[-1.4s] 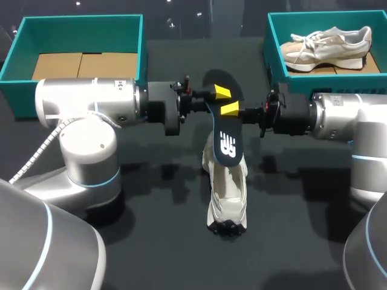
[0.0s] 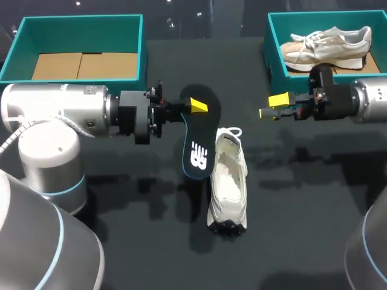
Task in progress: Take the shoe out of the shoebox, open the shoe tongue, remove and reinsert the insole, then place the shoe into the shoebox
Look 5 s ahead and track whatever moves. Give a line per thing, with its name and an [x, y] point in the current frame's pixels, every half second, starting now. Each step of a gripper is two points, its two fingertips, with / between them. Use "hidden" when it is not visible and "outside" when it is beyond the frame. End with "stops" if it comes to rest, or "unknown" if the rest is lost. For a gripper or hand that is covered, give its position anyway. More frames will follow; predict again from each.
black and blue insole: [200, 131] [204, 128] [208, 125] [217, 130] [220, 138] [225, 142] [229, 153] [229, 163] [229, 167] [230, 170] [232, 173]
robot's left gripper: [207, 111]/[206, 113] [207, 114]/[207, 116] [212, 117]/[212, 120] [227, 129]/[227, 132] [226, 141]/[226, 143] [231, 149]/[231, 151] [237, 162]/[237, 164] [234, 172]/[234, 174] [232, 172]/[232, 175] [235, 177]/[235, 179] [239, 178]/[238, 181]
robot's right gripper: [268, 104]/[259, 114] [272, 111]/[266, 113] [277, 124]/[276, 115] [285, 155]/[281, 136] [284, 167]/[283, 146] [274, 189]/[271, 162] [267, 198]/[265, 169] [255, 200]/[255, 172] [253, 202]/[253, 174] stops

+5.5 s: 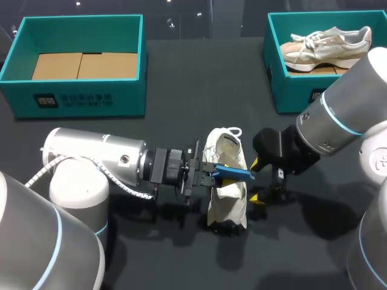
robot's left gripper: [239, 179]/[239, 182] [237, 178]/[237, 180] [236, 180]/[235, 182] [232, 180]/[232, 182] [237, 172]/[236, 186] [242, 180]/[242, 184] [237, 181]/[237, 183] [239, 176]/[238, 181] [240, 181]/[240, 184] [236, 178]/[236, 180] [239, 173]/[238, 184]

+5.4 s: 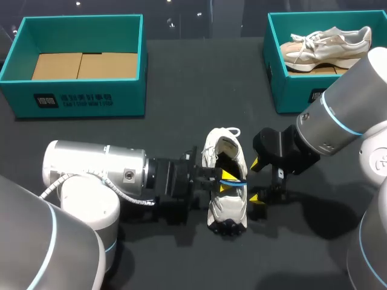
robot's left gripper: [235, 182]/[235, 184] [235, 175]/[234, 177] [233, 179]/[231, 190] [230, 185]/[229, 187] [235, 182]/[232, 191] [223, 182]/[218, 194] [204, 169]/[198, 181] [175, 163]/[175, 163] [172, 155]/[172, 155] [191, 151]/[191, 151] [208, 161]/[208, 161]
robot's right gripper: [253, 203]/[253, 174] [253, 203]/[253, 174] [253, 203]/[253, 174] [253, 203]/[253, 174] [253, 203]/[253, 174] [265, 196]/[265, 169] [293, 189]/[292, 162] [308, 183]/[308, 156] [323, 181]/[323, 154] stops

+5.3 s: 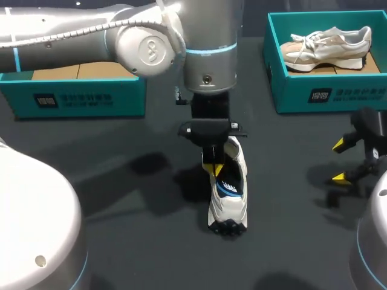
robot's left gripper: [214, 174]/[214, 174] [224, 188]/[224, 188] [228, 187]/[228, 187] [220, 199]/[220, 199] [228, 200]/[228, 200] [226, 206]/[226, 206] [222, 195]/[222, 195] [219, 203]/[219, 203] [234, 202]/[234, 202] [229, 205]/[229, 205] [226, 184]/[226, 184]

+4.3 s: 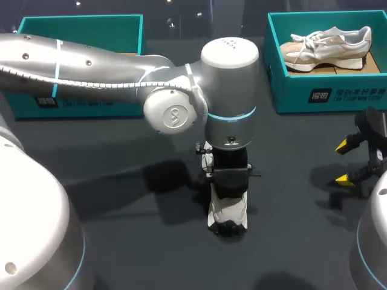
robot's left gripper: [229, 206]/[229, 206] [229, 193]/[229, 193] [225, 181]/[225, 181] [235, 180]/[217, 182] [243, 171]/[210, 174] [241, 157]/[209, 160] [232, 137]/[214, 140] [232, 152]/[219, 154] [235, 170]/[223, 171] [234, 174]/[223, 176] [235, 168]/[220, 171]

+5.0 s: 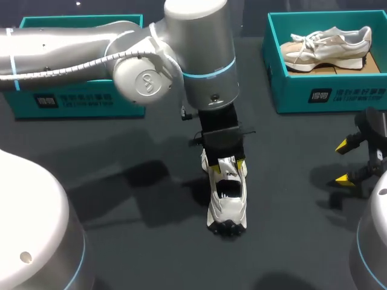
white sneaker: [226, 181] [226, 181] [226, 181] [226, 181] [226, 181] [226, 181] [226, 181] [226, 181] [229, 178] [223, 159] [215, 142]
robot's left gripper: [235, 168]/[220, 171] [242, 159]/[207, 172] [243, 166]/[211, 185] [234, 180]/[216, 210] [232, 183]/[226, 216] [234, 193]/[232, 226] [232, 206]/[230, 236] [230, 211]/[230, 234] [229, 220]/[229, 230] [229, 222]/[229, 227] [211, 181]/[211, 186]

